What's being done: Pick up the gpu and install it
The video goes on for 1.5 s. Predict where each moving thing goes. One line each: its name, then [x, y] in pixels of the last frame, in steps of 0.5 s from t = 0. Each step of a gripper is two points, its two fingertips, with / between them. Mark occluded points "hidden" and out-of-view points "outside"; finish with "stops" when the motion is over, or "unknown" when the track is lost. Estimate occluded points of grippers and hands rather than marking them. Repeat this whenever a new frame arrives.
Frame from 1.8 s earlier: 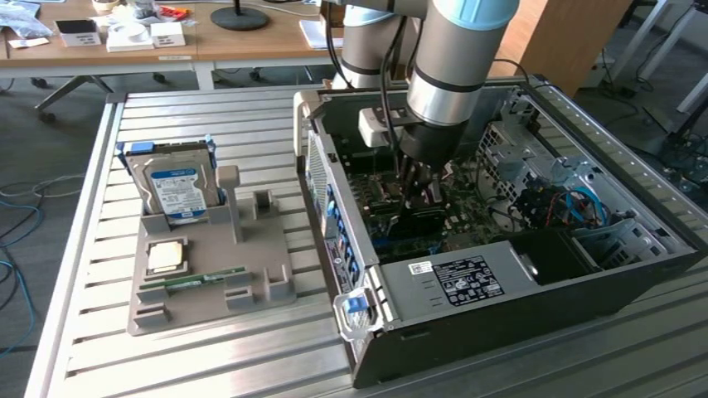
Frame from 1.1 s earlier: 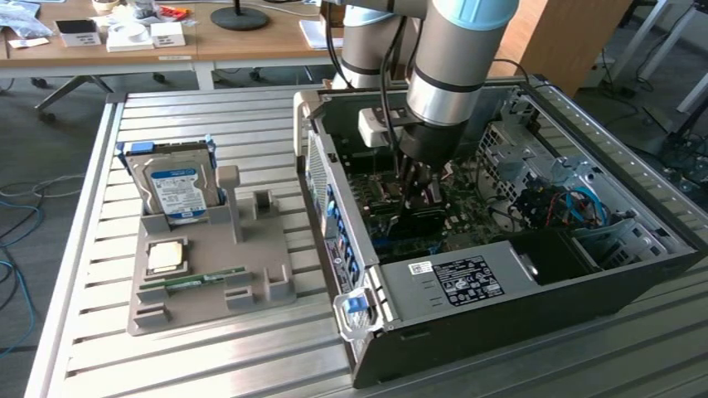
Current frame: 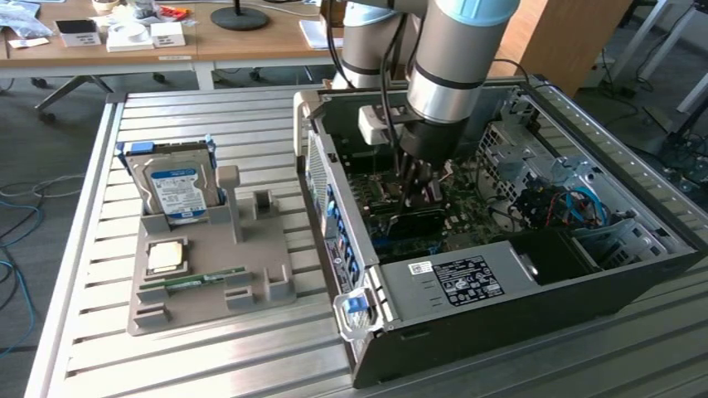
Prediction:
gripper: [406, 208]/[406, 208] [407, 203]/[408, 203] [410, 196]/[410, 197] [412, 188]/[412, 188]

